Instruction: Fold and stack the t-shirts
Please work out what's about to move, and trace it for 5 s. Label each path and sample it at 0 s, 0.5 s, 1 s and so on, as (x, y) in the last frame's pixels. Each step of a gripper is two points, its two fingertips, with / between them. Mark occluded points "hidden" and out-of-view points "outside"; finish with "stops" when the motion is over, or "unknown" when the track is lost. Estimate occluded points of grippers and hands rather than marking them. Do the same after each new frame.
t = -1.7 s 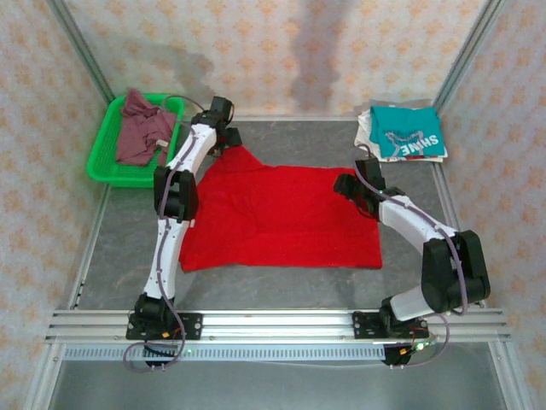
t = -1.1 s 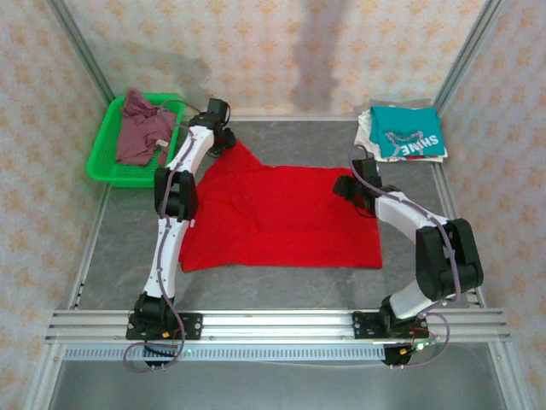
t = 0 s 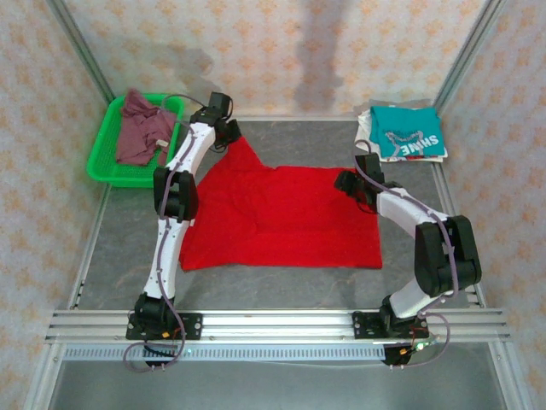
robot's left gripper: (232, 138)/(232, 138) (222, 139)/(233, 134) (225, 139)/(237, 133) (238, 138)/(238, 138) (237, 128)/(237, 128) (240, 133)/(240, 133) (228, 136)/(228, 136) (227, 141)/(227, 141) (228, 153)/(228, 153) (222, 157)/(222, 157) (215, 149)/(215, 149)
robot's right gripper: (342, 181)/(356, 188) (342, 182)/(357, 189) (342, 183)/(356, 191) (342, 187)/(356, 194) (341, 184)/(356, 191) (342, 184)/(356, 191) (350, 174)/(364, 183) (368, 164)/(383, 173) (364, 165)/(378, 172) (369, 169)/(370, 169) (376, 156)/(376, 156)

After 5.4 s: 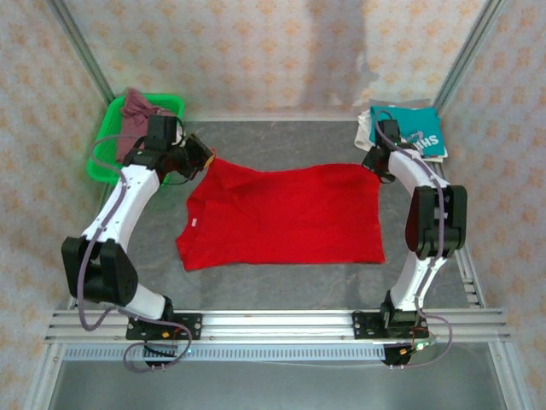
red t-shirt: (281, 214) (282, 224) stops
robot's left gripper: (211, 156)/(211, 156) (205, 196)/(205, 196) (205, 207)/(205, 207) (201, 207)/(201, 207) (202, 239)/(202, 239) (204, 224)/(204, 224) (210, 225)/(210, 225) (202, 255)/(207, 244) (201, 225)/(207, 221) (208, 232)/(211, 230) (213, 228)/(215, 227)
robot's right gripper: (378, 167)/(378, 167) (382, 180)/(382, 180) (383, 192)/(383, 192) (384, 198)/(384, 198) (379, 215)/(390, 221) (368, 203)/(380, 208) (365, 202)/(377, 207) (361, 202)/(373, 207) (272, 222)/(282, 224) (245, 241)/(251, 244) (242, 244)/(248, 247)

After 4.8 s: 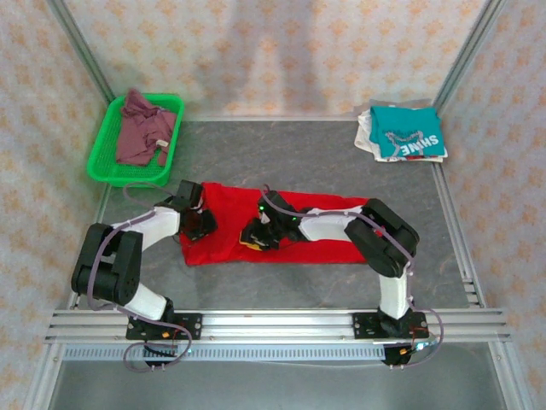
red t-shirt: (278, 226) (278, 225) (278, 225) (278, 225) (279, 225) (278, 228) (277, 231) (277, 231) (278, 225) (282, 215) (285, 205)
robot's left gripper: (211, 230)/(214, 228) (213, 228)/(215, 227) (213, 229)/(215, 227) (212, 228)/(214, 227) (212, 228)/(214, 227) (211, 230)/(213, 229) (202, 216)/(205, 214) (221, 205)/(223, 204) (219, 198)/(221, 196) (238, 160)/(240, 158) (220, 158)/(225, 155)
robot's right gripper: (242, 241)/(248, 244) (240, 243)/(246, 246) (241, 239)/(242, 240) (251, 246)/(251, 246) (257, 247)/(257, 247) (270, 254)/(276, 256) (265, 219)/(275, 221) (276, 199)/(284, 201) (290, 193)/(298, 195) (299, 174)/(311, 178) (317, 182)/(329, 184)

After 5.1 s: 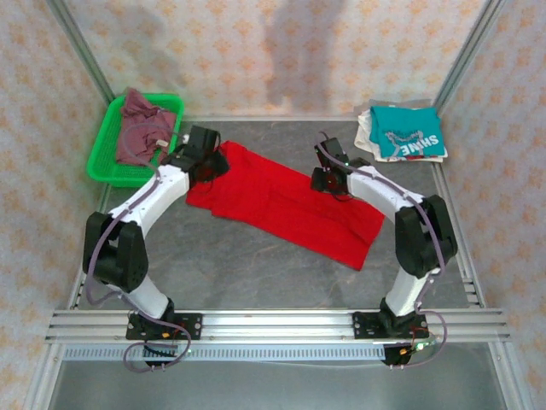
red t-shirt: (286, 203) (284, 203) (282, 204) (275, 209) (273, 211) (275, 211) (275, 201) (275, 192) stops
robot's left gripper: (217, 168)/(222, 165) (218, 191)/(223, 189) (220, 178)/(224, 176) (237, 150)/(241, 148) (221, 152)/(229, 149) (229, 174)/(236, 171) (241, 154)/(248, 151) (247, 143)/(255, 139) (227, 148)/(236, 144) (215, 199)/(230, 194) (214, 229)/(225, 225)
robot's right gripper: (318, 183)/(331, 185) (330, 197)/(338, 197) (330, 211)/(339, 212) (297, 233)/(308, 236) (290, 185)/(303, 189) (282, 171)/(289, 171) (310, 173)/(316, 175) (305, 165)/(314, 168) (297, 170)/(300, 170) (297, 168)/(297, 168) (293, 160)/(293, 160)

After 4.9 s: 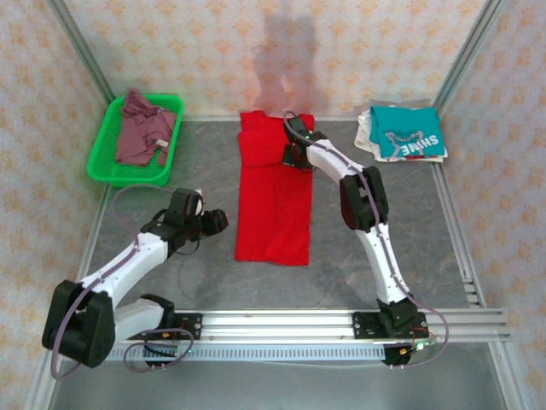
robot's left gripper: (213, 224)/(225, 220) (221, 246)/(229, 242) (234, 247)/(241, 245) (234, 249)/(241, 248) (233, 252)/(241, 250) (242, 251)/(248, 250) (245, 250)/(249, 249) (239, 255)/(239, 255) (236, 258)/(236, 258) stops
robot's right gripper: (294, 162)/(294, 162) (295, 162)/(298, 163) (303, 191)/(308, 193) (299, 185)/(304, 187) (299, 184)/(304, 186) (301, 191)/(306, 193) (309, 211)/(315, 213) (303, 246)/(312, 251) (292, 258)/(301, 263) (292, 261)/(301, 266) (294, 261)/(295, 261)

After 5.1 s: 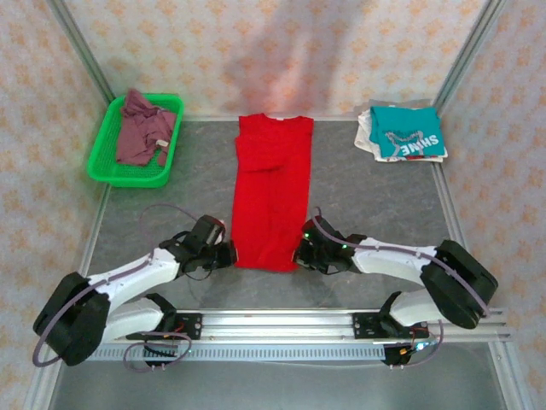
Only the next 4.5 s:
red t-shirt: (271, 192) (271, 196) (270, 194) (270, 185) (270, 176) (270, 173) stops
robot's left gripper: (235, 257)/(235, 257) (239, 270)/(239, 270) (230, 240)/(230, 240) (233, 203)/(233, 203) (234, 181)/(235, 181) (229, 171)/(239, 169) (241, 205)/(248, 203) (236, 208)/(243, 206) (227, 212)/(239, 208) (231, 216)/(240, 213)
robot's right gripper: (296, 259)/(296, 259) (303, 270)/(303, 270) (307, 235)/(307, 235) (307, 206)/(307, 206) (307, 181)/(307, 181) (304, 170)/(311, 173) (292, 201)/(295, 203) (295, 204)/(299, 207) (291, 209)/(296, 211) (289, 207)/(293, 209)

